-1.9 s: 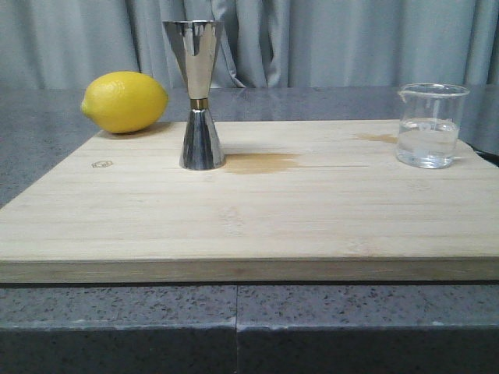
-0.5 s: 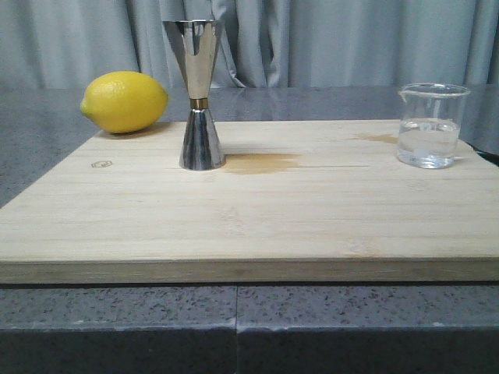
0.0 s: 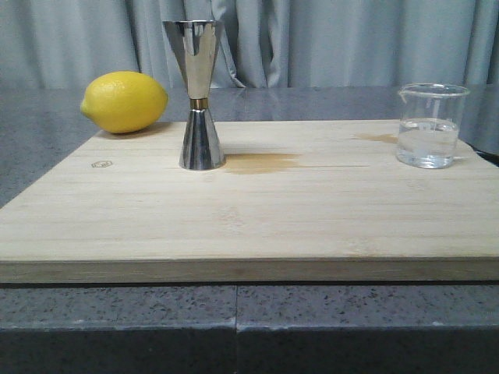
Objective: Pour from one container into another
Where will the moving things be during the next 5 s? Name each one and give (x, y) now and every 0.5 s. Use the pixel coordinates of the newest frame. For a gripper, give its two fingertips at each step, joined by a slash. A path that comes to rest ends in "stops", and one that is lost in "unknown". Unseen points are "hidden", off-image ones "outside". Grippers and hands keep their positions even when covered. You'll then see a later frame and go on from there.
robot's left gripper: outside outside outside outside outside outside (6, 43)/(30, 39) (86, 65)/(101, 65) (139, 109)/(148, 113) (206, 107)/(216, 114) (218, 102)/(228, 108)

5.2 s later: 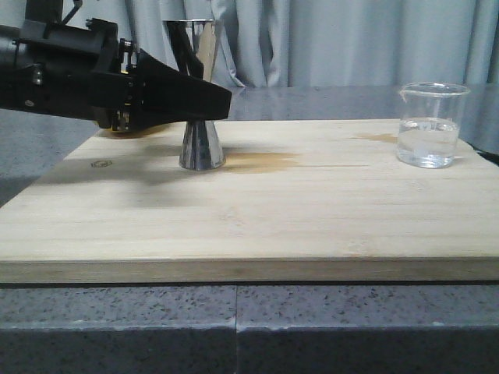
steel jigger: (197, 93) (199, 92) (200, 88) (200, 84) (201, 80) (201, 80) (201, 80) (201, 80) (201, 80) (201, 80) (224, 67)
small glass beaker: (430, 125) (430, 125) (430, 125) (430, 125) (430, 125) (430, 125) (428, 126) (416, 111) (408, 87) hidden hidden
robot's left gripper: (220, 103)/(226, 107) (222, 103)/(225, 105) (223, 101)/(226, 103) (224, 91)/(228, 93) (224, 91)/(228, 93) (224, 91)/(228, 93) (224, 91)/(228, 93) (224, 91)/(228, 93) (224, 91)/(228, 93) (224, 91)/(228, 93) (248, 75)/(251, 77)
robot's right gripper: outside outside outside outside (428, 53)/(490, 50) (386, 103)/(444, 97) (374, 127)/(430, 119) (384, 126)/(420, 121) (357, 59)/(391, 51) outside outside

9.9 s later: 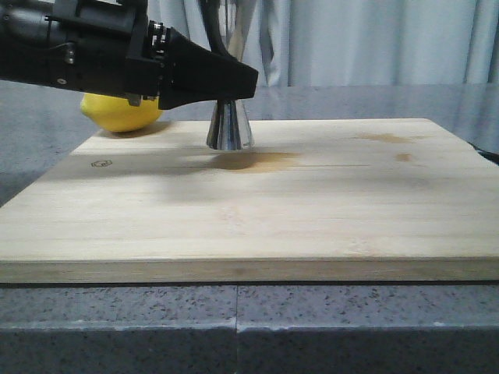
steel jigger: (228, 70) (228, 70) (228, 70) (228, 70) (228, 70) (229, 67) (229, 65) (229, 65) (229, 67) (228, 70) (218, 74)
small glass beaker: hidden hidden hidden hidden (455, 26) (426, 69) (407, 103) stops
robot's left gripper: (250, 80)/(254, 83) (250, 80)/(254, 83) (250, 80)/(253, 83) (250, 80)/(253, 83) (250, 80)/(253, 83) (251, 77)/(255, 80) (252, 76)/(255, 79) (252, 76)/(256, 79) (252, 76)/(256, 79) (251, 79)/(254, 82) (241, 84)/(244, 88)
robot's right gripper: outside outside outside outside outside (395, 73)/(424, 66) (376, 111)/(404, 104) (379, 115)/(407, 109) (373, 111)/(416, 102) outside outside

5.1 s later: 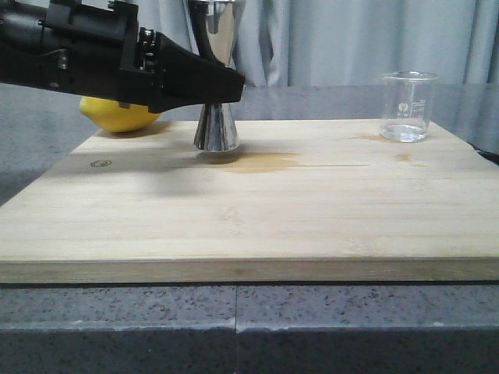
steel jigger: (216, 75) (214, 79) (217, 85) (221, 90) stops
robot's left gripper: (237, 83)/(241, 88) (235, 87)/(238, 91) (243, 100)/(247, 103) (242, 97)/(250, 105) (229, 72)/(240, 80) (182, 70)/(190, 83) outside/(78, 6) outside outside outside outside

